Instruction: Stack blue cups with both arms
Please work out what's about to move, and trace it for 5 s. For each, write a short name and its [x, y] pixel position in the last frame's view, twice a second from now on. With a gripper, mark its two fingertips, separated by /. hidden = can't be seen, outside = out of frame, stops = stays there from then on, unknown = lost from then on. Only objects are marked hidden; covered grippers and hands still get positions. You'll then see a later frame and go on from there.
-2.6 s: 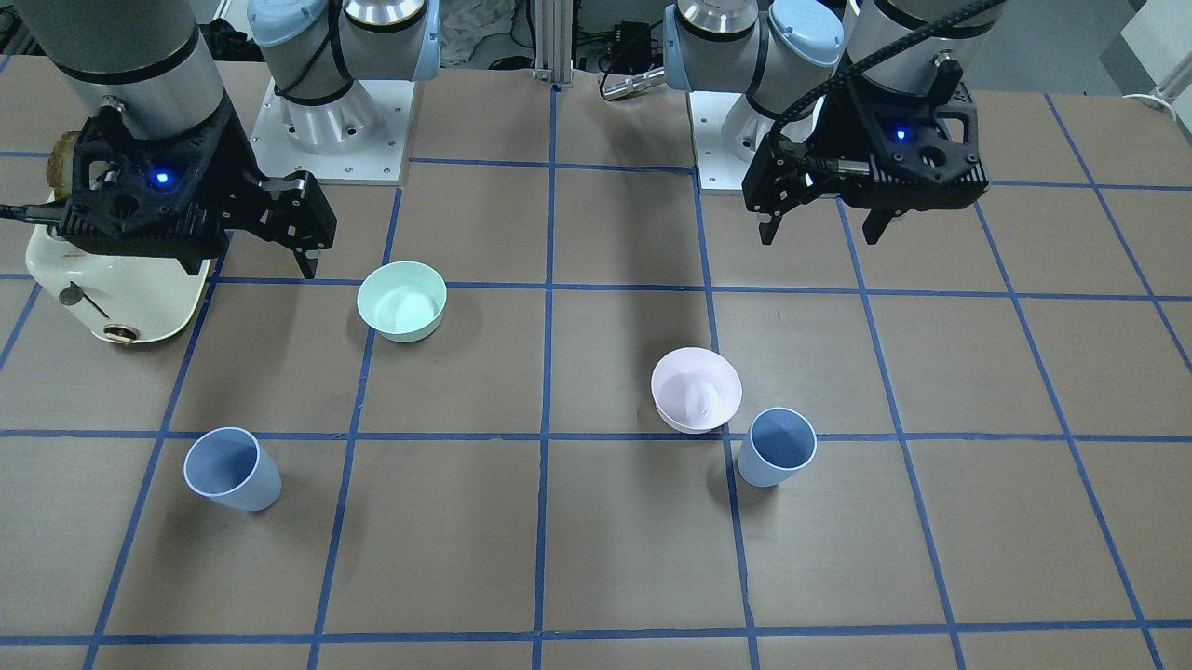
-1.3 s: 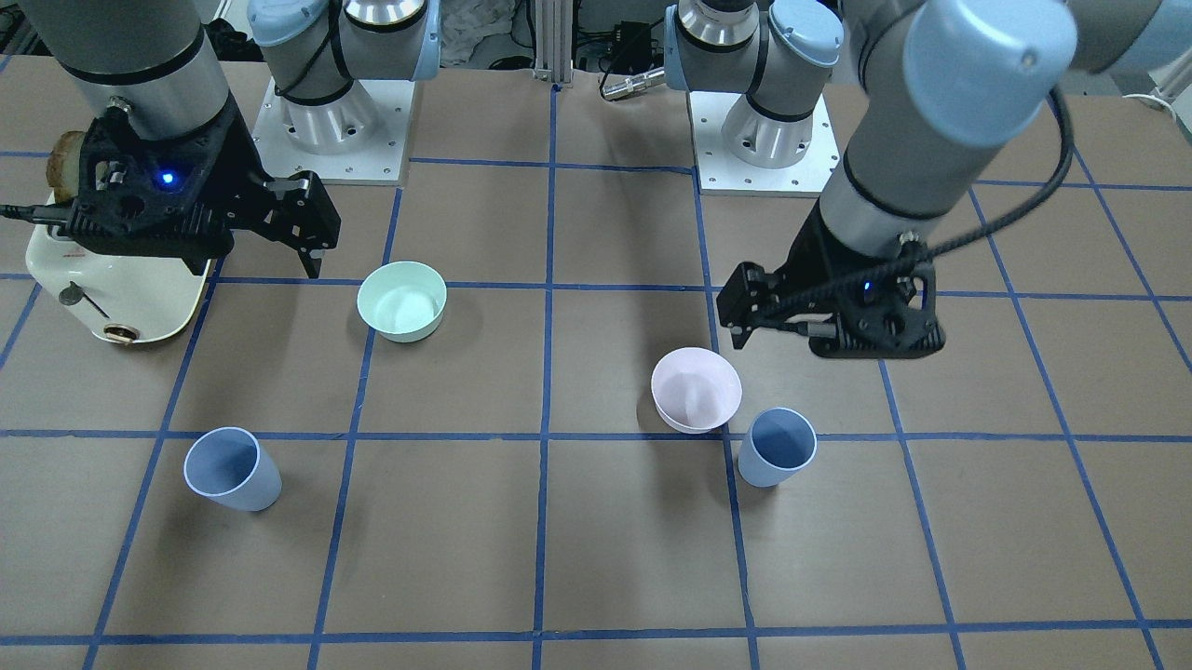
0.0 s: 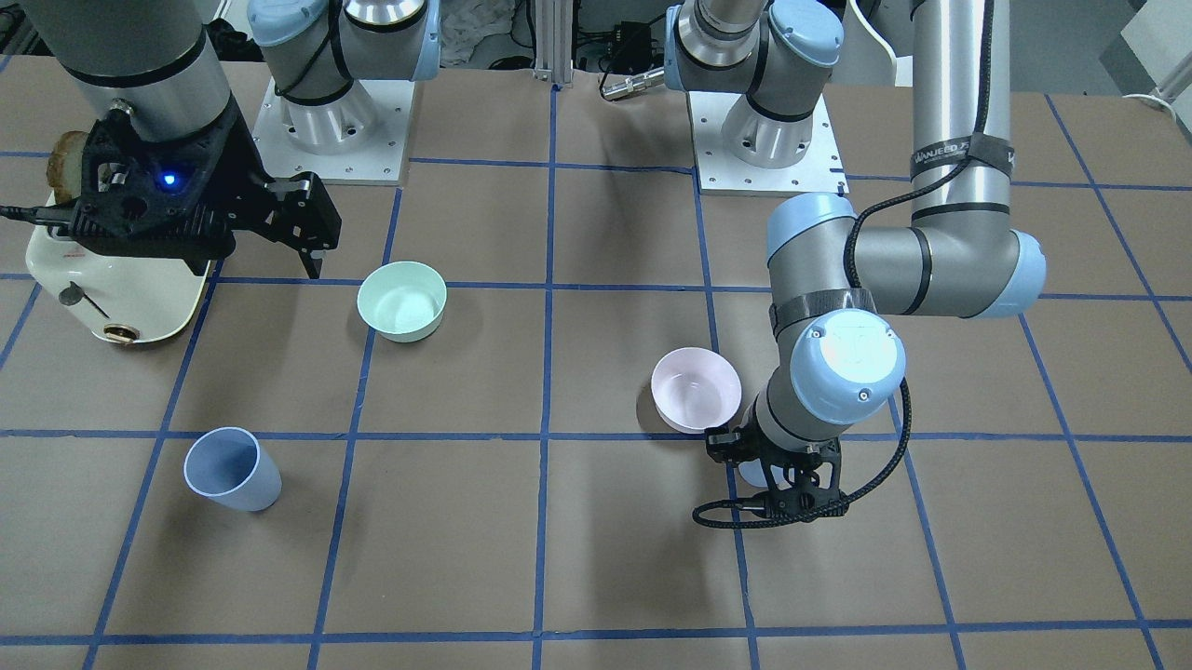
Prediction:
blue cup: [777, 447] [716, 473] [654, 499] [606, 480] [562, 442] [546, 428] stops
robot's left gripper: [771, 455]/[731, 457] [754, 464]/[751, 465] [673, 500]/[670, 501] [552, 482]/[548, 483] [523, 441]/[519, 442] [534, 425]/[509, 431] [573, 366]/[490, 380] [671, 281]/[577, 284] [764, 234]/[673, 234] [786, 235]/[696, 234] [792, 236]/[702, 236]
robot's right gripper: [313, 271]/[209, 268] [313, 270]/[209, 267] [313, 270]/[208, 267] [313, 271]/[208, 268] [312, 271]/[208, 268] [313, 271]/[208, 268] [302, 278]/[198, 274] [235, 342]/[138, 330] [186, 408]/[99, 392] [203, 436]/[124, 419] [221, 450]/[149, 435]

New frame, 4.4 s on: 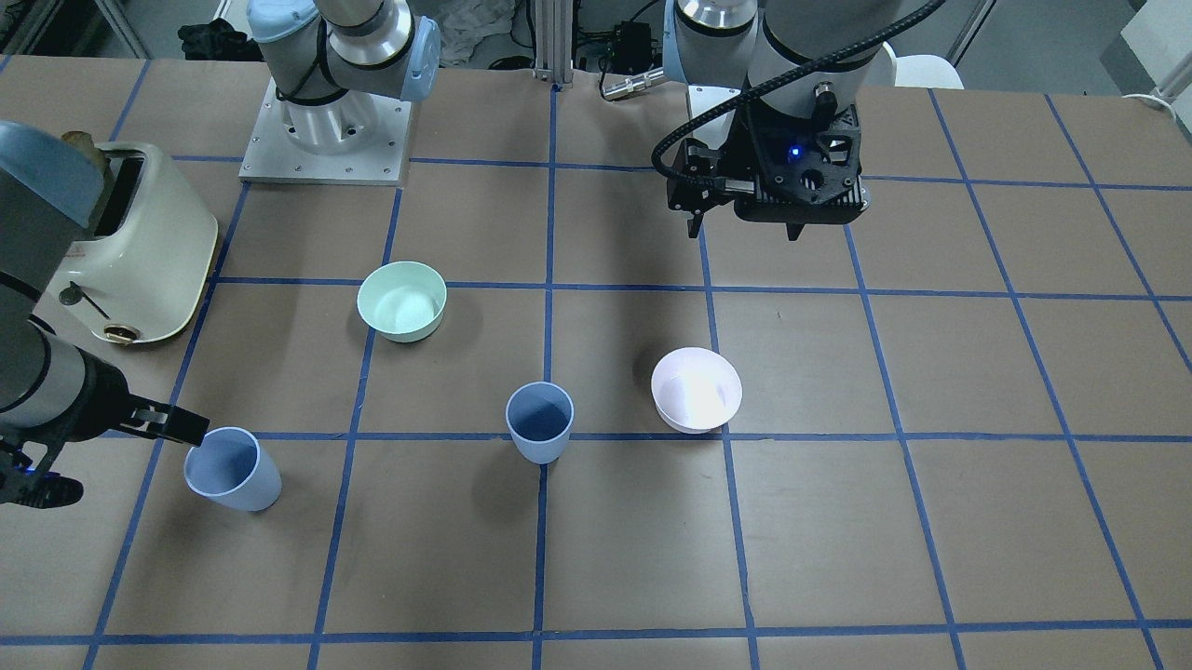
blue cup: [233, 469] [233, 469] [245, 461] [259, 451] [274, 441] [400, 414] [527, 387] [536, 394] stops
robot's left gripper: [785, 234]/[695, 233] [792, 236]/[702, 235] [792, 236]/[702, 235] [794, 230]/[704, 229] [795, 230]/[704, 229] [795, 231]/[705, 230] [796, 232]/[705, 231] [797, 232]/[707, 231] [797, 232]/[707, 231] [797, 231]/[707, 230] [811, 233]/[720, 234]
robot's right gripper: [196, 437]/[117, 420] [221, 446]/[147, 430] [220, 469]/[163, 457] [208, 466]/[203, 465] [248, 438]/[244, 438] [401, 391]/[397, 391] [490, 374]/[486, 374] [508, 380]/[504, 380] [511, 384]/[507, 383] [513, 393]/[470, 390] [382, 395]/[308, 386]

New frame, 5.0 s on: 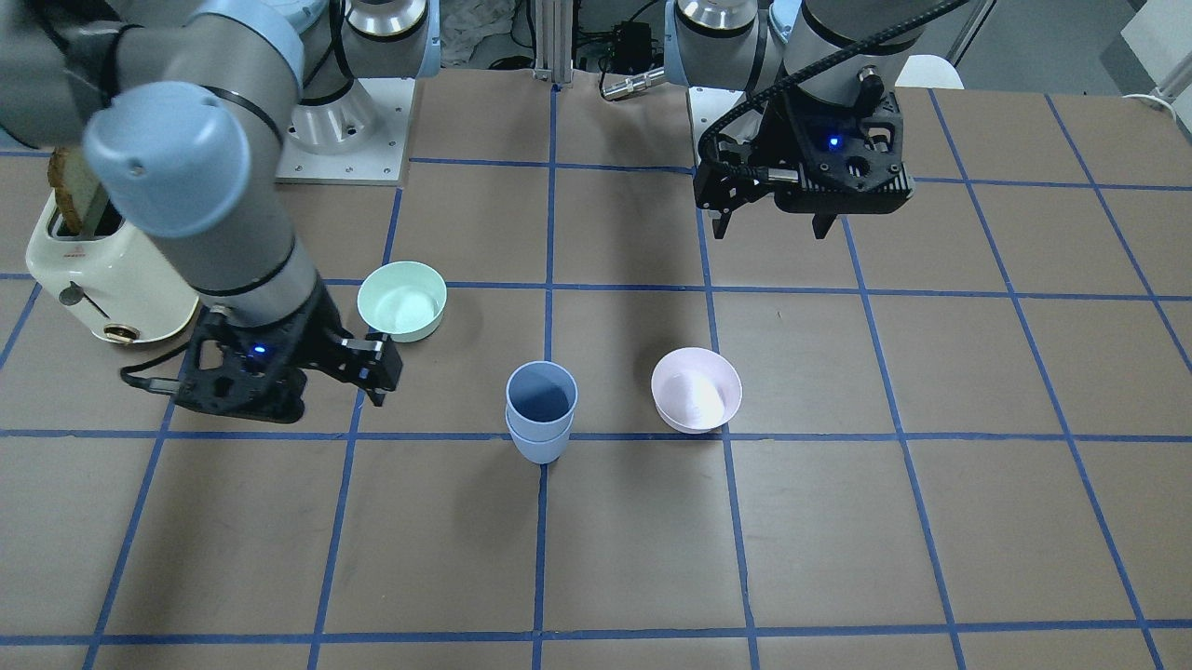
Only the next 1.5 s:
robot's right gripper: [382, 395]/[308, 386] [299, 287]/[206, 278] [305, 239]/[209, 233] [307, 240]/[211, 235]

